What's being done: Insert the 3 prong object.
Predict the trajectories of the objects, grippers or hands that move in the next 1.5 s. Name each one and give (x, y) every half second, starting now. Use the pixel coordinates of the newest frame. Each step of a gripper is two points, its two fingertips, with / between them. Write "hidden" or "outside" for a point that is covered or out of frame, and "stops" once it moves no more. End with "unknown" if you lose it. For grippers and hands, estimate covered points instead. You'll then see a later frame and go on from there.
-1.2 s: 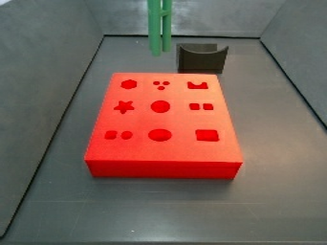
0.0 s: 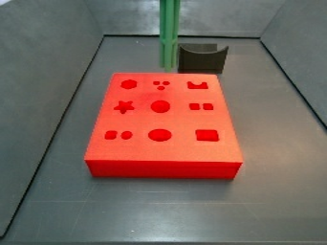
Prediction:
green three-prong peg: (169, 27) (167, 34) (167, 39) (166, 44)
robot gripper: outside (155, 13)/(185, 10) (155, 20)/(185, 18) (154, 28)/(182, 27)

